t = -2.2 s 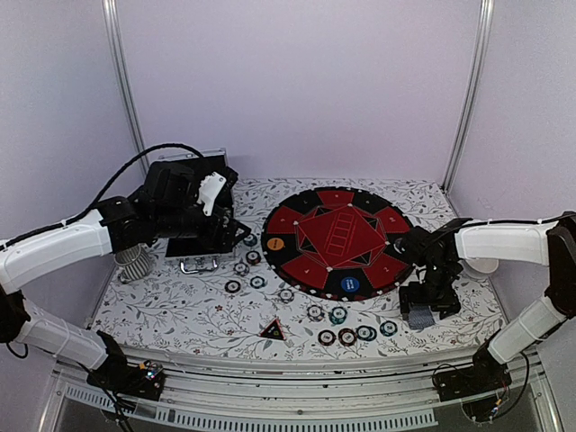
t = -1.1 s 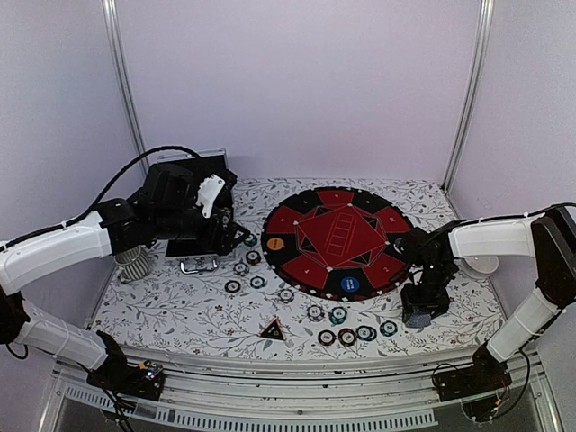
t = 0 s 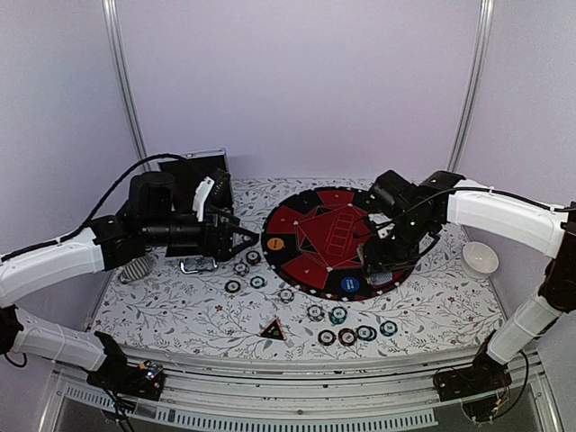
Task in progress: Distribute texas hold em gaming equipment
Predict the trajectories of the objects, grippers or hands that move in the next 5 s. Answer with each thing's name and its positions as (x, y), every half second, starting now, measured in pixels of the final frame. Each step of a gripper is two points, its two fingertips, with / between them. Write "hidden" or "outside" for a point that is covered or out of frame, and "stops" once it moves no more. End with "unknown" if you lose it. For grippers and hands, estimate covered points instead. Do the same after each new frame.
deck of blue-backed playing cards: (379, 272) (276, 271) (267, 271) (260, 272) (255, 273) (252, 275) (253, 263) (249, 247) (248, 247) (256, 242) (264, 239)
robot's left gripper: (239, 222)/(258, 237) (245, 253)/(255, 251) (243, 269)/(247, 263) (249, 271)/(253, 265) (253, 280)/(257, 277) (255, 287)/(256, 286) (244, 257)/(244, 257) (233, 241)/(233, 242) (231, 243)/(231, 244) (192, 197)/(200, 248) (221, 211)/(231, 262)
robot's right gripper: (365, 276)/(385, 273) (284, 296)/(300, 283) (274, 298)/(287, 283) (267, 299)/(279, 285) (267, 303)/(277, 288) (270, 309)/(279, 293) (268, 295)/(293, 262) (262, 248)/(280, 231) (253, 260)/(255, 258) (264, 256)/(267, 255) (268, 250)/(271, 250)

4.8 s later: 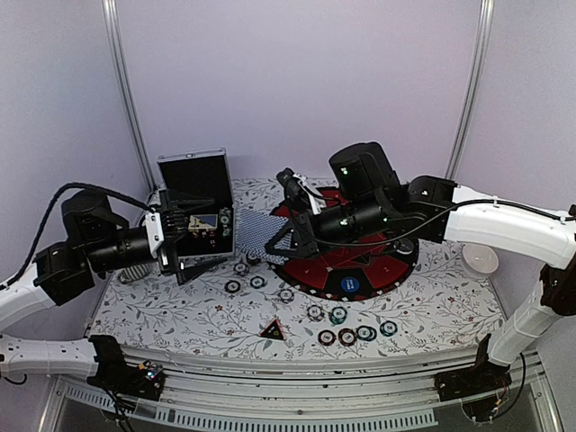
deck of blue-backed playing cards: (264, 237) (265, 242) (259, 229) (253, 218) (249, 220) (245, 226) (249, 225) (251, 228) (250, 231) (245, 237) (240, 239)
robot's left gripper: (213, 201)/(226, 257) (220, 225)/(231, 277) (231, 219)/(239, 272) (260, 198)/(253, 254) (250, 198)/(245, 260) (267, 193)/(261, 257) (261, 199)/(256, 252) (263, 204)/(258, 255) (263, 211)/(260, 253) (254, 225)/(254, 262) (250, 237)/(250, 269)
robot's right gripper: (268, 249)/(271, 248) (270, 254)/(274, 254) (261, 239)/(264, 238) (258, 233)/(260, 232) (254, 236)/(256, 235) (250, 242)/(252, 241) (254, 240)/(256, 240) (255, 244)/(257, 244) (256, 242)/(260, 242) (248, 252)/(253, 252) (244, 258)/(251, 259)

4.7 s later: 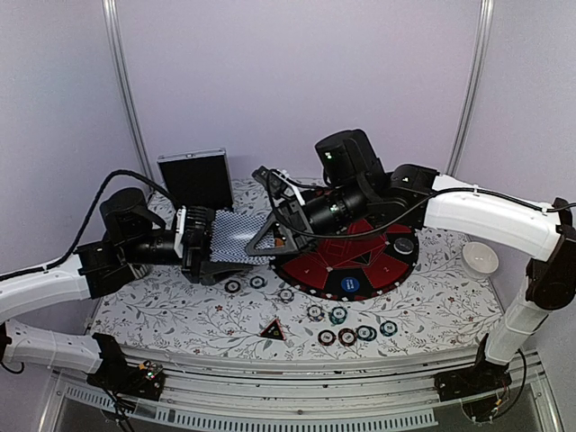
robot's right gripper: (247, 254)/(252, 255) (243, 259)/(251, 260) (239, 252)/(257, 253) (239, 239)/(262, 239) (247, 239)/(273, 237) (254, 235)/(279, 232) (247, 237)/(276, 233) (258, 235)/(289, 229) (257, 227)/(281, 223) (279, 233)/(286, 232) (267, 242)/(273, 242)

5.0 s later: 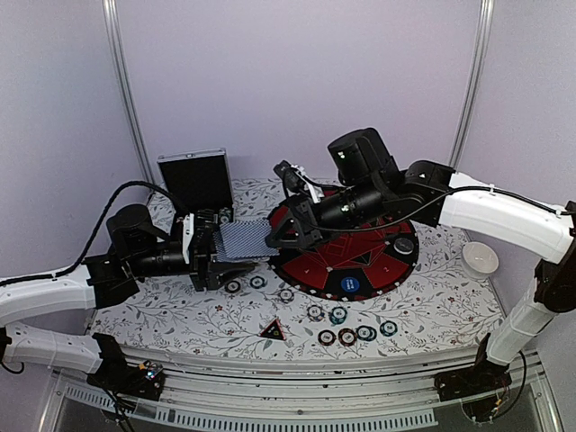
robot's right gripper: (267, 242)/(273, 242) (259, 238)/(270, 237) (256, 236)/(276, 235) (262, 231)/(285, 230) (249, 224)/(276, 223) (266, 212)/(293, 209) (268, 234)/(296, 232) (270, 236)/(284, 238) (271, 232)/(273, 233) (257, 229)/(258, 229) (246, 226)/(260, 227)

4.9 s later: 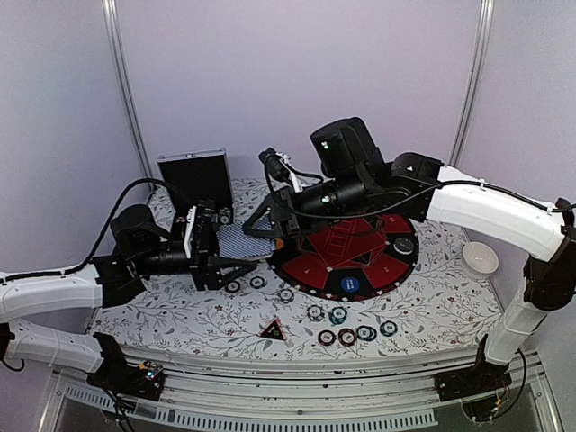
robot's right gripper: (245, 228)/(258, 229) (258, 217)/(280, 216) (265, 222)/(273, 222) (263, 235)/(271, 236) (262, 236)/(270, 237) (257, 236)/(267, 237) (249, 238)/(256, 239) (255, 234)/(258, 234) (263, 227)/(273, 228) (266, 224)/(277, 226) (267, 223)/(288, 226)

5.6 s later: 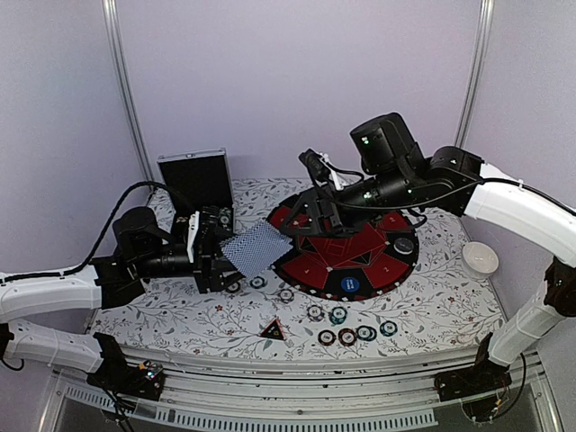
robot's right gripper: (281, 229)/(301, 232) (295, 229)/(314, 229) (286, 278)/(289, 274) (260, 285)/(261, 284) (251, 277)/(252, 276) (244, 271)/(246, 270) (239, 264)/(241, 262) (229, 271)/(234, 264) (276, 187)/(301, 188) (281, 207)/(304, 208) (266, 213)/(277, 215)

